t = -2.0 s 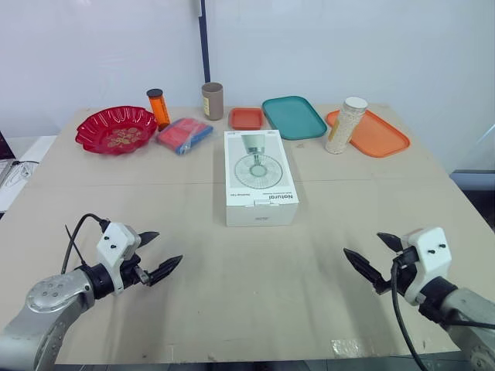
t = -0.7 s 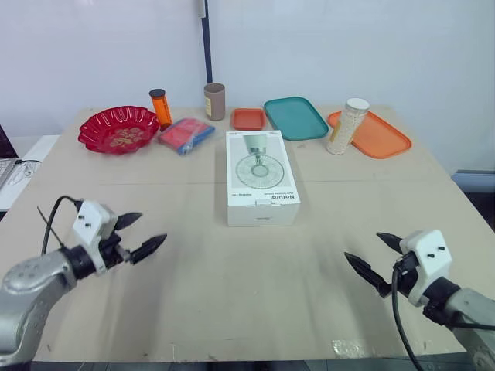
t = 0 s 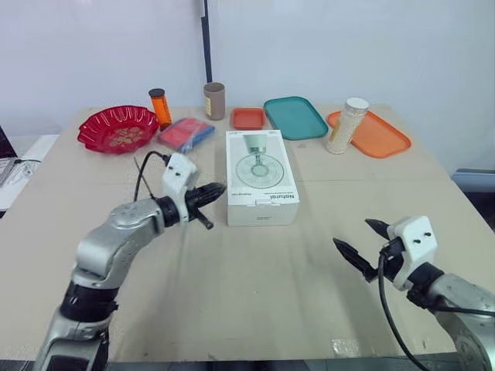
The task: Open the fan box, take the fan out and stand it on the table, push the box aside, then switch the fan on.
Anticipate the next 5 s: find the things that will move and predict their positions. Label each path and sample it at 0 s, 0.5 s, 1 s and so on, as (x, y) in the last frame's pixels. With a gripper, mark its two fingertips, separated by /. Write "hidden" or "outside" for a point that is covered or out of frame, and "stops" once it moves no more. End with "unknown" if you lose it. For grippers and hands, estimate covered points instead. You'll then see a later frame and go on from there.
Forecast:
left gripper: (226, 187)/(223, 185) (251, 177)/(248, 175) stops
right gripper: (333, 238)/(364, 220) (327, 233)/(360, 216) (322, 226)/(348, 211) (306, 215)/(318, 205) (285, 213)/(293, 202) (268, 204)/(288, 179) (265, 203)/(286, 176) (263, 199)/(286, 171) (274, 205)/(296, 177) (288, 221)/(309, 191) (283, 233)/(301, 202)

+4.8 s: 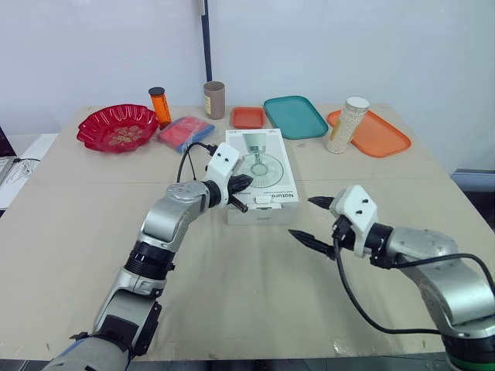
white fan box: (261, 178) (261, 178) (262, 183) (262, 187) stops
left gripper: (254, 178)/(251, 176) (253, 179)/(250, 176) (252, 178)/(249, 176) (252, 178)/(249, 176) (251, 178)/(248, 177) (251, 179)/(247, 177) (238, 169)/(235, 167) (222, 156)/(219, 154) (228, 155)/(225, 153) (248, 177)/(245, 175) (255, 182)/(252, 179)
right gripper: (288, 230)/(307, 199) (275, 237)/(292, 206) (284, 255)/(298, 222) (291, 261)/(305, 231) (282, 245)/(300, 225) (282, 245)/(301, 225) (276, 224)/(295, 206) (269, 196)/(287, 182) (260, 187)/(280, 178) (251, 185)/(273, 177) (258, 204)/(282, 184)

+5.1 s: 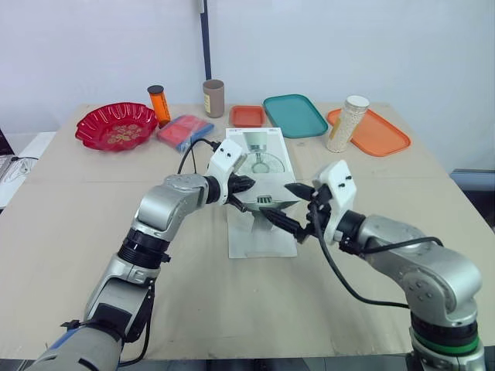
left gripper: (255, 182)/(252, 179) (255, 182)/(252, 180) (256, 183)/(253, 181) (256, 183)/(253, 181) (257, 183)/(254, 181) (257, 183)/(254, 181) (255, 182)/(252, 180) (252, 181)/(249, 179) (247, 174)/(243, 172) (245, 180)/(242, 178) (252, 204)/(249, 201)
right gripper: (260, 209)/(285, 185) (257, 219)/(262, 216) (252, 215)/(256, 213) (265, 219)/(269, 216) (291, 221)/(295, 218) (303, 216)/(307, 213) (294, 201)/(298, 198) (285, 185)/(289, 182) (278, 179)/(282, 177) (272, 185)/(276, 182) (267, 186)/(271, 184)

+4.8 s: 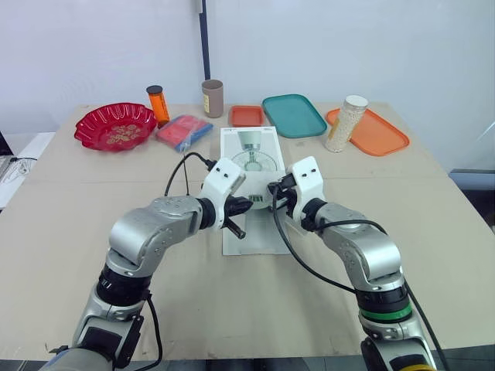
left gripper: (253, 202)/(250, 200) (251, 205)/(248, 203) (233, 208)/(230, 206) (211, 204)/(208, 202) (212, 197)/(209, 195) (219, 190)/(216, 188) (205, 183)/(202, 180) (212, 188)/(210, 185) (220, 202)/(219, 200) (220, 220)/(219, 217) (233, 226)/(233, 222)

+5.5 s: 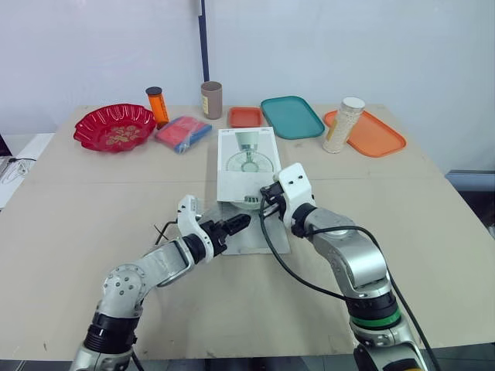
mint green desk fan: (250, 179) (250, 179) (251, 179) (252, 179) (251, 179) (250, 179) (250, 179) (249, 179) (248, 180) (244, 185) (243, 191)
left gripper: (250, 220)/(250, 216) (252, 210)/(253, 202) (253, 209)/(254, 200) (254, 204)/(254, 195) (256, 205)/(258, 196) (257, 206)/(259, 198) (254, 203)/(255, 195) (254, 203)/(256, 199) (252, 206)/(253, 202) (249, 215)/(249, 211) (246, 225)/(247, 221)

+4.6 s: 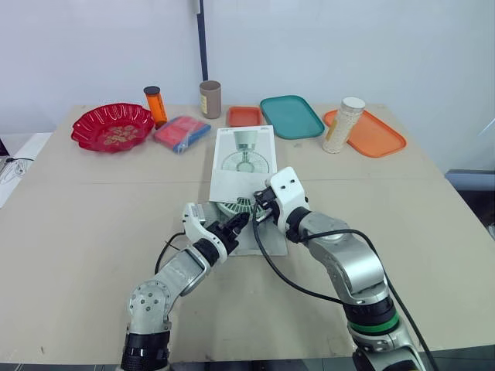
mint green desk fan: (244, 187) (243, 192) (244, 192) (244, 192) (244, 192) (243, 194) (241, 203) (235, 218) (225, 228) (217, 236) (216, 252)
left gripper: (248, 217)/(249, 213) (245, 227)/(246, 223) (235, 222)/(237, 215) (235, 218)/(237, 210) (236, 214)/(238, 205) (234, 213)/(236, 207) (229, 223)/(230, 218) (218, 242)/(220, 237) (204, 253)/(206, 248) (196, 261)/(198, 256) (198, 281)/(200, 276)

